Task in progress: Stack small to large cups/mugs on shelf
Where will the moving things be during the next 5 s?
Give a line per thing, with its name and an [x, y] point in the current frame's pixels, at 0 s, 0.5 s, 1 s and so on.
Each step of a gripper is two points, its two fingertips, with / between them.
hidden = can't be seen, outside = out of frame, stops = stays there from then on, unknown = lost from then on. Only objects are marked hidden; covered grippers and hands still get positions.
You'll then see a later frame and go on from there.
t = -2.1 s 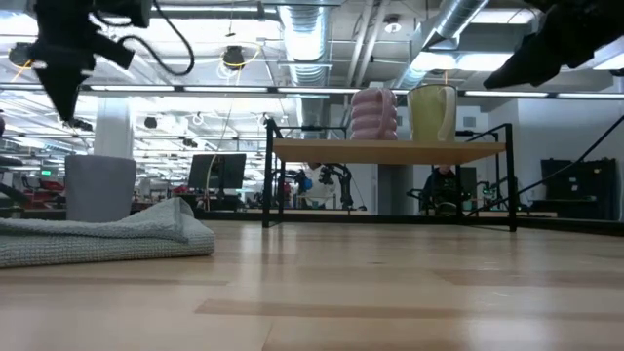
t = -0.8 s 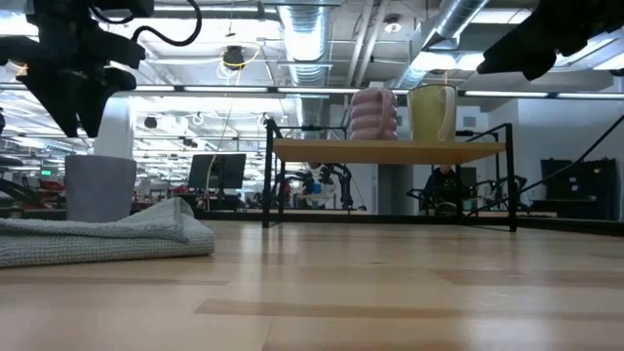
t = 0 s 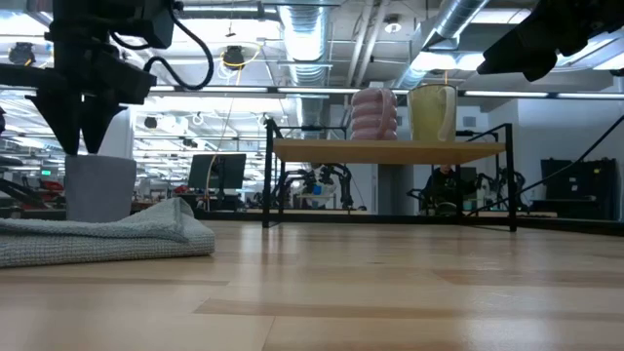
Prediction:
lavender-grey mug: [100, 192] [100, 192] [100, 192] [100, 192] [105, 192] [109, 192] [111, 191] [129, 177] [163, 146] [222, 94] [271, 47]
robot's left gripper: [92, 153]/[73, 154] [87, 161]/[70, 163] [96, 167]/[81, 169] [97, 168]/[83, 170] [97, 168]/[85, 170] [91, 169]/[90, 169] [95, 170]/[94, 170] [100, 169]/[100, 169] [165, 117]/[165, 117] [227, 69]/[227, 69] [269, 3]/[269, 3]
robot's right gripper: [485, 58]/[478, 71] [486, 58]/[478, 71] [486, 58]/[478, 71] [486, 58]/[478, 71] [486, 58]/[478, 71] [486, 58]/[478, 71] [486, 58]/[478, 71] [486, 58]/[478, 71] [486, 58]/[478, 71] [486, 58]/[478, 72] [491, 70]/[483, 81]

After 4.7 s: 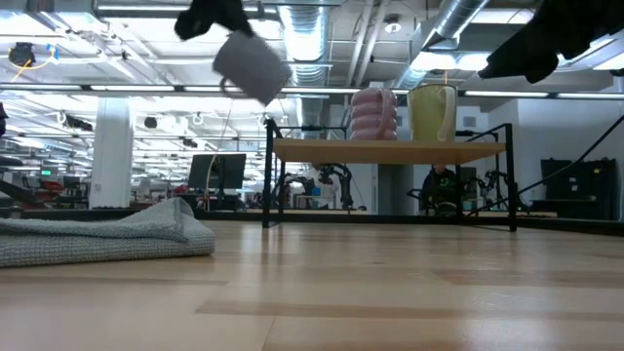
lavender-grey mug: [252, 68] [284, 33] [291, 57] [301, 66] [323, 55] [309, 62] [319, 88] [299, 99] [299, 99] [307, 110] [303, 114]
robot's left gripper: [252, 38]/[252, 38] outside [301, 33]/[301, 33] [304, 48]/[304, 48] [332, 24]/[332, 24] [318, 37]/[318, 37] [327, 63]/[327, 63] [311, 75]/[311, 75] [311, 76]/[311, 76] [317, 88]/[317, 88] [314, 92]/[314, 92]
robot's right gripper: [488, 63]/[480, 75] [492, 73]/[483, 83] [492, 73]/[484, 83] [493, 76]/[485, 85] [488, 88]/[486, 94] [483, 94]/[483, 102] [483, 94]/[483, 102] [483, 94]/[483, 102] [481, 92]/[482, 100] [478, 86]/[479, 96] [477, 84]/[478, 94]

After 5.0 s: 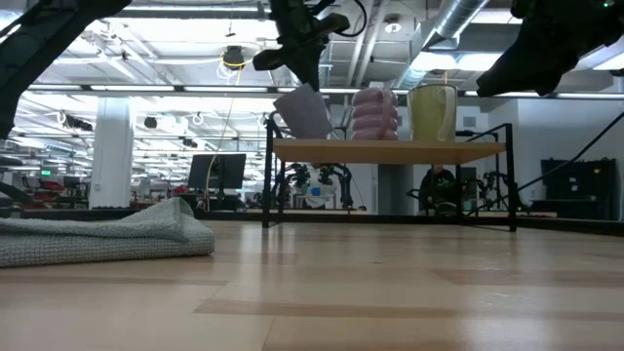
lavender-grey mug: [303, 114] [303, 114] [302, 114] [302, 114] [301, 108] [299, 91] [297, 75] [303, 79] [306, 129] [334, 172] [326, 176]
robot's left gripper: [314, 92]/[314, 92] [313, 93]/[313, 93] [312, 93]/[313, 92] [311, 93]/[311, 93] [310, 91]/[311, 91] [308, 71]/[308, 71] [294, 45]/[294, 45] [306, 45]/[306, 45] [311, 92]/[311, 92] [342, 131]/[342, 131] [333, 137]/[333, 137]
robot's right gripper: [477, 84]/[478, 94] [477, 84]/[478, 94] [476, 83]/[477, 93] [476, 83]/[477, 93] [476, 82]/[477, 93] [476, 82]/[477, 93] [472, 86]/[474, 95] [471, 85]/[473, 94] [470, 83]/[473, 93] [470, 84]/[473, 95] [468, 104]/[470, 112]

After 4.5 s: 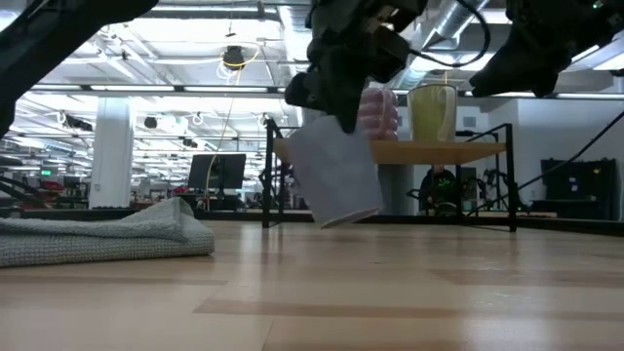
lavender-grey mug: [334, 172] [326, 176] [318, 180] [313, 184] [317, 188] stops
robot's left gripper: [342, 131]/[342, 131] [333, 137]/[333, 137] [319, 148]/[319, 148] [328, 147]/[332, 145] [334, 147]/[344, 141] [348, 119]/[359, 101] [318, 82]/[303, 76] [311, 78]/[289, 63] [270, 92]/[250, 81] [276, 117]/[261, 111] [255, 137]/[238, 132]
robot's right gripper: [470, 84]/[473, 95] [468, 104]/[470, 112] [464, 99]/[466, 108] [464, 99]/[466, 108] [464, 99]/[466, 108] [464, 99]/[466, 108] [463, 98]/[465, 107] [459, 97]/[463, 106] [451, 102]/[457, 111] [448, 109]/[455, 115] [445, 110]/[455, 117]

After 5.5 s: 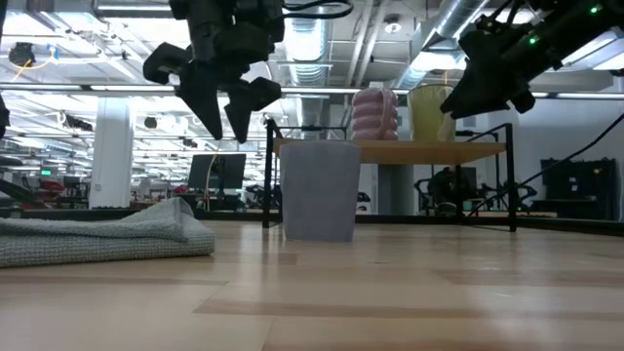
lavender-grey mug: [320, 191] [320, 191] [320, 191] [320, 191] [320, 191] [322, 191] [324, 191] [326, 191] [331, 191] stops
robot's left gripper: [242, 143]/[221, 139] [244, 143]/[223, 140] [264, 134]/[242, 133] [282, 150]/[259, 150] [302, 161]/[281, 162] [304, 170]/[283, 171] [309, 176]/[288, 178] [310, 175]/[288, 177] [311, 179]/[296, 180] stops

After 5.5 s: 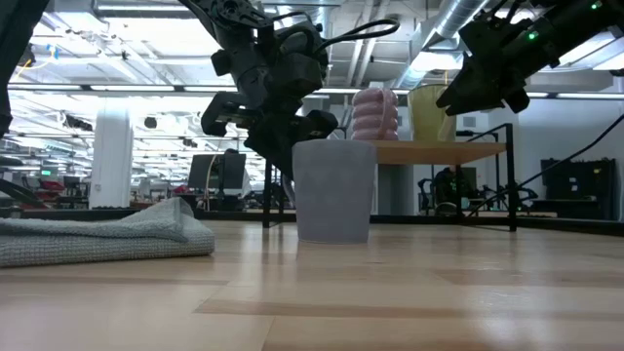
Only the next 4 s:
lavender-grey mug: [333, 191] [333, 191] [333, 191] [333, 191] [330, 191] [338, 185] [348, 174] [359, 146] [360, 116]
robot's left gripper: [304, 180]/[298, 180] [303, 181]/[298, 181] [303, 181]/[298, 181] [301, 181]/[296, 181] [301, 182]/[296, 181] [300, 175]/[295, 175] [317, 169]/[314, 168] [336, 138]/[333, 138] [321, 107]/[319, 106]
robot's right gripper: [437, 105]/[447, 113] [437, 105]/[447, 113] [437, 105]/[447, 113] [437, 105]/[447, 113] [437, 105]/[447, 113] [438, 106]/[448, 114] [439, 109]/[449, 117] [443, 114]/[453, 121] [447, 119]/[456, 125]

